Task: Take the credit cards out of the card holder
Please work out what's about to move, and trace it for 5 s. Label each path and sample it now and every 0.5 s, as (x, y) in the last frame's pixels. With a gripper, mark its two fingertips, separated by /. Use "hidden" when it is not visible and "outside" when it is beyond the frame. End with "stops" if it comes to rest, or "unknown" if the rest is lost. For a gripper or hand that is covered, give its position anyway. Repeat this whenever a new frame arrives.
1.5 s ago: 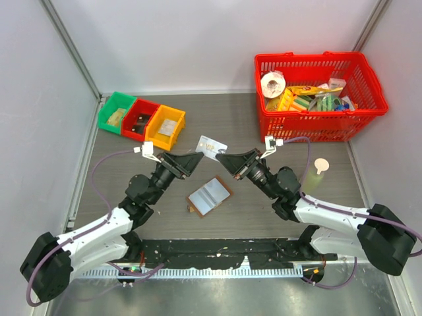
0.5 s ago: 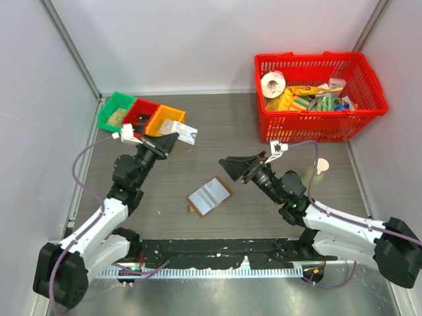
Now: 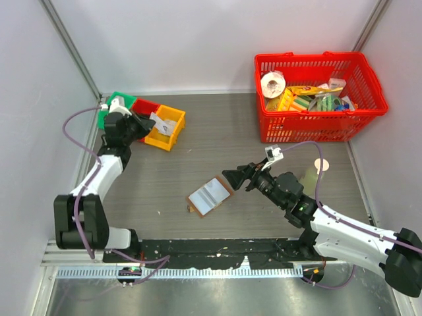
white credit card: (162, 124) (162, 128) (163, 132) stops
robot's left gripper: (154, 122)/(155, 122) (161, 130)/(161, 130) (155, 130)/(161, 126) (156, 125)/(171, 120) (183, 180)/(199, 180) (188, 200)/(203, 201) (192, 201)/(199, 202) (194, 200)/(198, 200) (192, 200)/(196, 200) (187, 196)/(194, 195) (192, 190)/(200, 188)
robot's right gripper: (223, 171)/(237, 167) (225, 173)/(239, 167) (225, 175)/(240, 169) (224, 171)/(239, 166) (221, 187)/(233, 182) (221, 194)/(229, 190) (220, 194)/(225, 192) (220, 194)/(224, 192) (214, 194)/(219, 192) (209, 196)/(211, 195) (220, 190)/(224, 188)

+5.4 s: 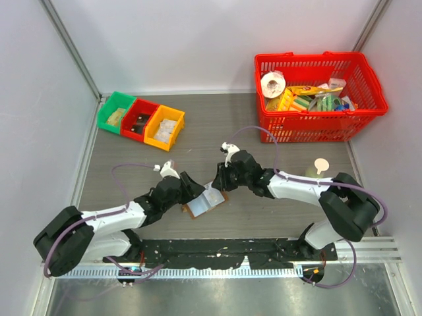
white credit card: (213, 195) (212, 195) (211, 196) (211, 196) (209, 196) (207, 198) (206, 199) stops
robot's left gripper: (197, 191)/(204, 187) (200, 194)/(207, 190) (203, 196)/(209, 192) (205, 195)/(206, 194) (204, 195)/(204, 195) (199, 199)/(199, 198) (200, 199)/(200, 199) (199, 199)/(199, 199) (195, 201)/(195, 201) (193, 202)/(196, 200) (199, 201)/(201, 199)
robot's right gripper: (213, 185)/(216, 184) (217, 193)/(220, 193) (216, 195)/(218, 195) (216, 195)/(217, 195) (216, 194)/(216, 194) (215, 194)/(215, 194) (205, 186)/(206, 186) (210, 194)/(211, 194) stops

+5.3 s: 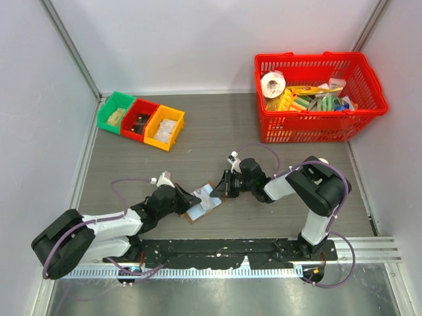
brown card holder: (203, 203) (203, 202) (205, 199) (209, 196) (210, 196) (210, 196) (210, 196) (210, 196) (211, 196) (216, 193) (220, 191)
white credit card: (204, 199) (200, 201) (193, 202) (193, 193) (208, 190) (213, 190) (213, 190) (213, 190) (214, 189) (220, 186) (225, 186)
robot's left gripper: (200, 199)/(200, 199) (196, 200)/(196, 200) (188, 202)/(188, 201) (185, 196)/(186, 196) (203, 184)/(203, 184) (201, 190)/(204, 191) (205, 196)/(205, 196) stops
robot's right gripper: (212, 194)/(212, 194) (212, 194)/(212, 194) (213, 192)/(214, 192) (222, 180)/(226, 179) (222, 174)/(232, 162) (224, 186)/(233, 180) (219, 181)/(227, 180) (218, 185)/(224, 184) (220, 186)/(222, 186) (229, 182)/(229, 182) (233, 182)/(233, 182)

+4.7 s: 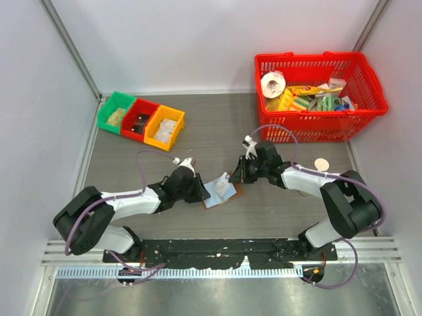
white credit card: (223, 185) (226, 186) (230, 180) (235, 165) (237, 155) (230, 153) (212, 144) (162, 130) (162, 126) (163, 133) (163, 134)
robot's left gripper: (206, 195)/(209, 195) (207, 195)/(207, 195) (205, 195)/(205, 195) (200, 184)/(208, 182) (211, 166)/(221, 162) (223, 160)/(225, 160) (205, 149)/(206, 149) (160, 133)/(160, 133) (158, 125)/(159, 125) (163, 130)/(166, 130) (146, 119)/(164, 119)
robot's right gripper: (230, 180)/(230, 180) (235, 183)/(236, 183) (239, 181)/(239, 181) (244, 164)/(244, 164) (246, 156)/(246, 156) (239, 156)/(239, 156) (239, 158)/(243, 160) (236, 168)/(248, 167) (233, 173)/(246, 169) (232, 175)/(245, 171) (230, 176)/(244, 171)

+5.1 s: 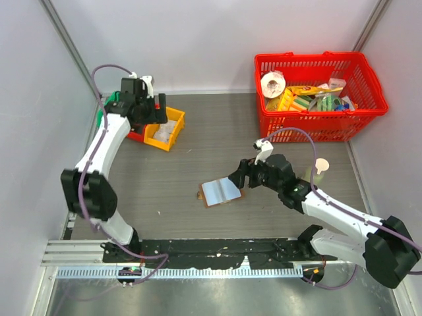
robot's left gripper: (148, 121)/(168, 120) (182, 176)/(203, 178) (189, 185)/(204, 186) (194, 194)/(199, 194) (197, 196)/(198, 196) (197, 198)/(197, 197) (194, 203)/(194, 203) (193, 203)/(194, 203) (193, 203)/(194, 203) (194, 204)/(194, 204) (195, 207)/(196, 207)
robot's right gripper: (229, 177)/(243, 172) (220, 190)/(234, 182) (218, 192)/(232, 184) (211, 197)/(226, 187) (208, 201)/(222, 190) (216, 197)/(228, 188) (230, 182)/(243, 177) (208, 197)/(219, 186) (206, 205)/(217, 193) (211, 198)/(222, 187) (222, 181)/(233, 173)

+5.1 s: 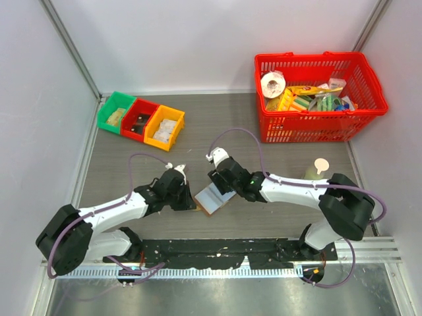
brown card holder: (215, 196) (215, 196) (211, 193) (208, 191) (209, 193) (209, 194) (209, 194) (205, 191) (203, 192) (211, 199) (212, 199)
robot's left gripper: (195, 206)/(195, 206) (194, 207)/(195, 207) (194, 206)/(195, 206) (195, 210)/(196, 209) (188, 207)/(189, 207) (179, 194)/(193, 192) (182, 206)/(192, 203) (188, 205)/(189, 205) (191, 208)/(191, 208) stops
robot's right gripper: (219, 183)/(229, 175) (203, 205)/(212, 194) (206, 204)/(215, 193) (215, 190)/(222, 183) (226, 178)/(235, 172) (207, 192)/(216, 183) (200, 206)/(208, 194) (199, 204)/(206, 195) (208, 191)/(210, 190) (201, 198)/(207, 189) (201, 214)/(205, 202)

